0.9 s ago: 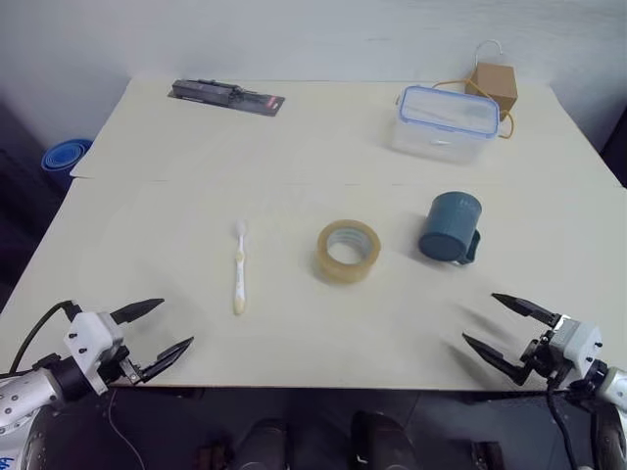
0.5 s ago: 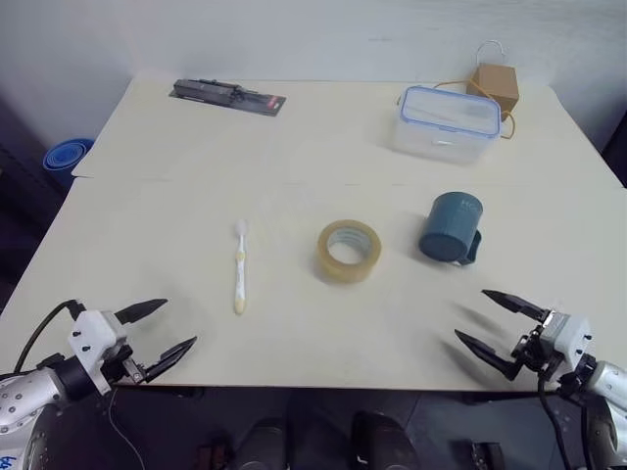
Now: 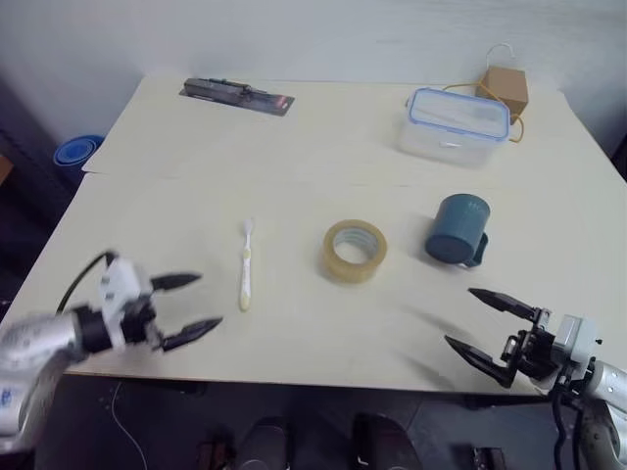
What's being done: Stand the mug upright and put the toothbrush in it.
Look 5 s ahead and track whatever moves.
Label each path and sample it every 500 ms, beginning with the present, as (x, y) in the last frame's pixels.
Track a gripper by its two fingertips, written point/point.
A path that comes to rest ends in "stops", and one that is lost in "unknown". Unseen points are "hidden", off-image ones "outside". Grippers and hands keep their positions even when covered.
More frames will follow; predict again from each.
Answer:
roll of tan packing tape: (349, 251) (349, 251) (258, 219) (168, 187) (113, 254) (99, 277) (88, 279) stops
teal mug with yellow interior: (451, 227) (451, 227) (451, 227) (451, 227) (451, 227) (451, 227) (449, 225) (447, 223) (405, 224) (315, 238) (330, 246)
left gripper: (203, 276)/(223, 318) (341, 225)/(340, 268) (262, 211)/(268, 240) (183, 198)/(197, 212) (154, 231)/(175, 256) (173, 227)/(200, 273) (239, 258)/(254, 309) (259, 260)/(276, 315) (253, 262)/(272, 315) (230, 257)/(254, 305) (153, 285)/(190, 312)
right gripper: (467, 289)/(444, 335) (469, 282)/(441, 331) (443, 275)/(420, 326) (417, 267)/(400, 321) (448, 268)/(427, 314) (509, 278)/(480, 309) (498, 259)/(479, 275) (464, 240)/(463, 247) (427, 226)/(427, 232) (336, 219)/(335, 226) (404, 226)/(391, 258)

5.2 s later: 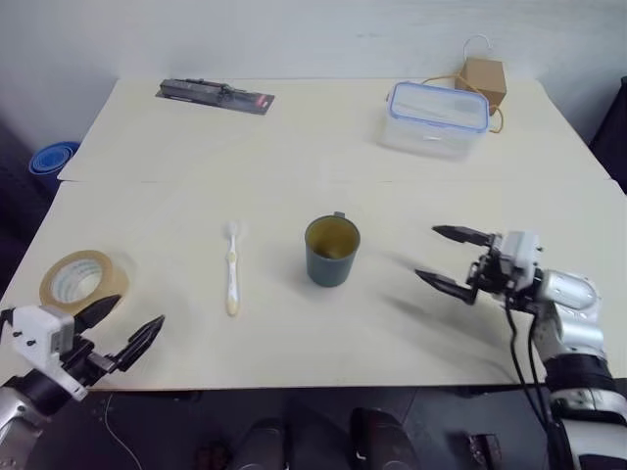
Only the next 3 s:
white and yellow toothbrush: (238, 267) (238, 267) (238, 267) (234, 238) (291, 139) (353, 192) (349, 250)
left gripper: (122, 296)/(165, 315) (157, 260)/(197, 265) (242, 263)/(242, 270) (242, 232)/(240, 237) (294, 162)/(300, 169) (332, 198)/(339, 213) (226, 254)/(240, 279)
right gripper: (431, 228)/(413, 270) (427, 248)/(411, 305) (426, 238)/(407, 295) (433, 244)/(413, 296) (486, 249)/(448, 293) (485, 257)/(442, 298) (441, 254)/(422, 302)

